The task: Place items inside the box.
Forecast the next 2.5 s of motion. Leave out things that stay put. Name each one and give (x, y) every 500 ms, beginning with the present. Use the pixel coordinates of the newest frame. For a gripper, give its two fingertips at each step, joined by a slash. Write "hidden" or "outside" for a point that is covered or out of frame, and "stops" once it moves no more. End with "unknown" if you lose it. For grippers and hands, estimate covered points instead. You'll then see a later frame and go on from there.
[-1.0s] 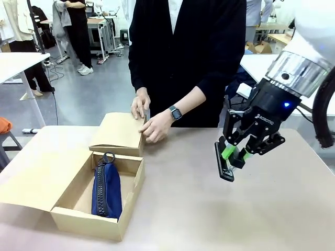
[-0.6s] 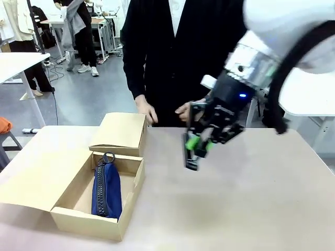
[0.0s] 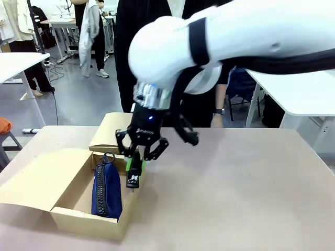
black stapler: (134, 169) (121, 176) (124, 183) (126, 187) stops
robot's right gripper: (140, 170)/(129, 168) (126, 178)/(115, 176) (134, 174)/(114, 172) (140, 172)/(109, 167) (158, 149)/(127, 139) (235, 157)/(211, 142)

